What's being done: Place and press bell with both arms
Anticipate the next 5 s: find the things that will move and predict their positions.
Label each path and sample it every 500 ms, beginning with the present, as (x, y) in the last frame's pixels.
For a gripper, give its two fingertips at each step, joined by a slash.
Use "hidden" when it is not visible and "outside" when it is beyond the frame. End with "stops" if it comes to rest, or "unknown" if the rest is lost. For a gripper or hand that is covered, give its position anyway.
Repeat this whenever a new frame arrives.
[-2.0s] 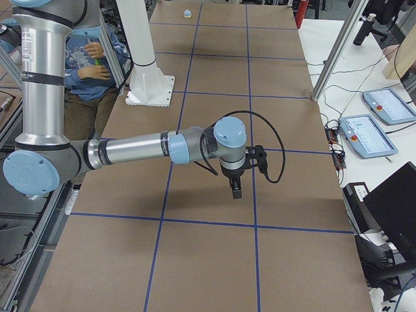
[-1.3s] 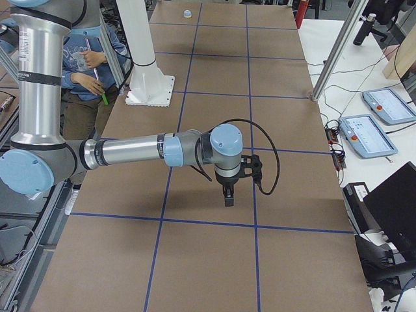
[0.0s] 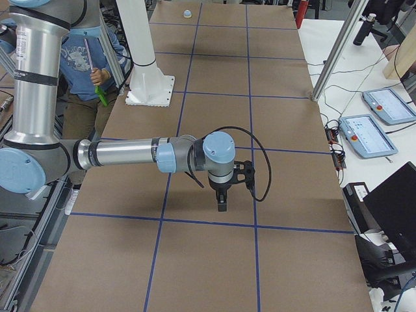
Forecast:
robot's left gripper: outside/(223, 3) (210, 5)/(209, 10) (190, 3)/(189, 8) (183, 1)/(182, 7) (186, 3)/(184, 9) (189, 6)/(187, 11) (189, 8)/(187, 13) (189, 10)/(187, 15) (188, 10)/(185, 15) stops
robot's right gripper: (221, 184)/(222, 206) (223, 176)/(226, 198) (221, 175)/(225, 197) (218, 174)/(221, 195) (217, 173)/(220, 195) (217, 172)/(219, 193) (217, 171)/(219, 192) stops

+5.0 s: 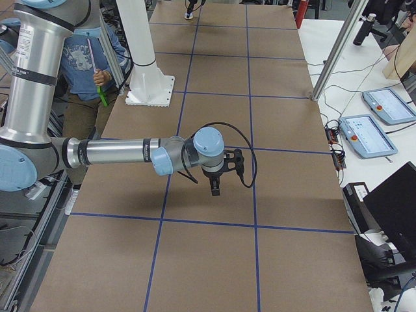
small blue and white bell: (188, 16) (198, 21) (208, 27) (215, 40) (221, 56) (226, 72) (227, 87) (227, 90) (227, 92) stops
robot's left gripper: (188, 14)/(186, 17) (194, 19)/(193, 21) (205, 27)/(205, 28) (219, 37)/(219, 38) (224, 54)/(225, 55) (224, 72)/(226, 76) (226, 86)/(228, 92) (227, 90)/(229, 96) stops

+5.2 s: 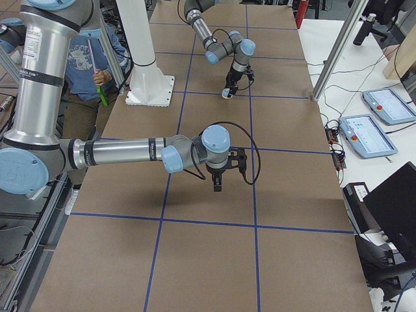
robot's left gripper: (226, 90)/(228, 98) (229, 86)/(232, 94) (232, 67)/(235, 74) (229, 52)/(231, 58) (226, 43)/(227, 48) (225, 41)/(225, 46) (225, 41)/(225, 46) (226, 41)/(225, 46) (226, 41)/(225, 46) (226, 38)/(226, 44) (226, 28)/(225, 33)
robot's right gripper: (216, 166)/(217, 187) (226, 156)/(227, 177) (240, 124)/(239, 139) (228, 99)/(228, 102) (228, 85)/(228, 85) (227, 87)/(227, 87) (226, 90)/(226, 90) (225, 91)/(225, 91) (226, 88)/(226, 88) (226, 105)/(226, 105) (230, 131)/(230, 134)

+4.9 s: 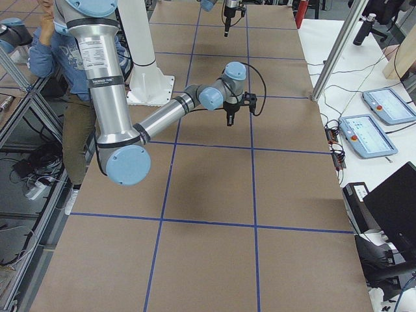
robot's left gripper: (226, 31)/(225, 36) (226, 14)/(224, 19) (227, 1)/(224, 6) outside/(227, 2) outside stops
robot's right gripper: (229, 126)/(229, 126) (225, 153)/(228, 168) (222, 173)/(226, 194) (221, 179)/(223, 200) (224, 176)/(227, 197) (224, 177)/(226, 198) (227, 175)/(229, 196) (230, 172)/(233, 193) stops

